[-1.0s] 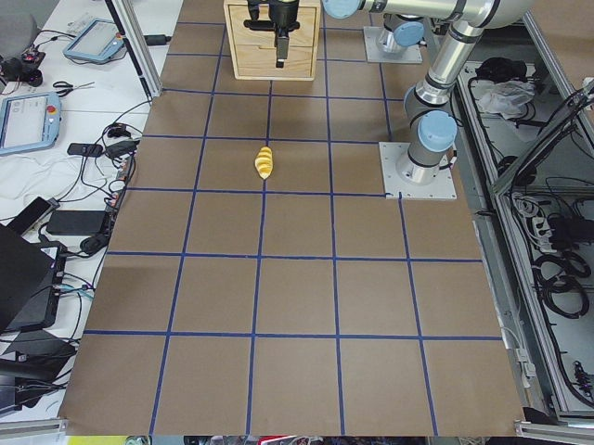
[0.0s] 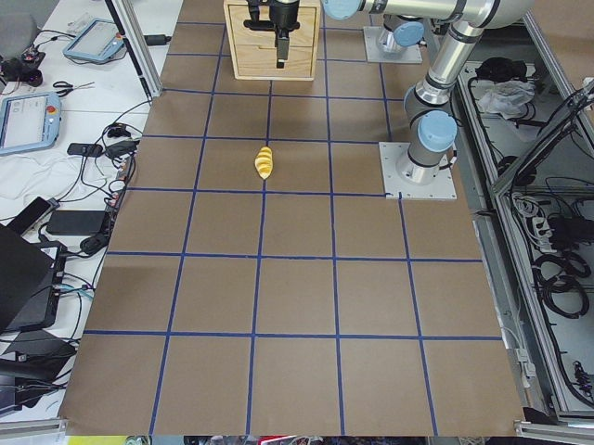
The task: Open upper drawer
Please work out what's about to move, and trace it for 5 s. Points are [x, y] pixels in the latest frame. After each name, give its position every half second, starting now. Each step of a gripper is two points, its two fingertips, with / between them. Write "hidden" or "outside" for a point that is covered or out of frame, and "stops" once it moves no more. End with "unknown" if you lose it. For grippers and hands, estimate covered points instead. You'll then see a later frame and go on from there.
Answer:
wooden drawer with black handle: [272, 16] [272, 16] [272, 16] [272, 16] [272, 16] [272, 16] [272, 16] [272, 17] [271, 27] [271, 37] [271, 44]
black robot gripper: [280, 68]/[280, 58] [280, 67]/[280, 58] [276, 64]/[276, 55] [270, 58]/[271, 49] [264, 52]/[265, 43] [264, 51]/[265, 43] [265, 52]/[266, 43] [265, 53]/[266, 45] [261, 62]/[262, 53] [257, 71]/[258, 62] [255, 77]/[256, 68]

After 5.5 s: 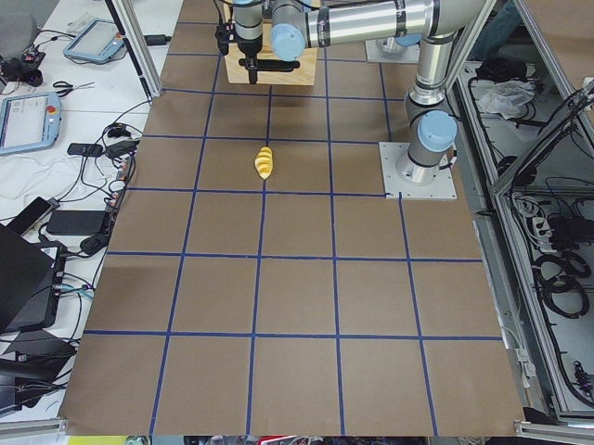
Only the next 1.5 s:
black robot gripper: [252, 83]/[253, 74] [263, 74]/[264, 65] [273, 65]/[274, 55] [281, 57]/[281, 48]

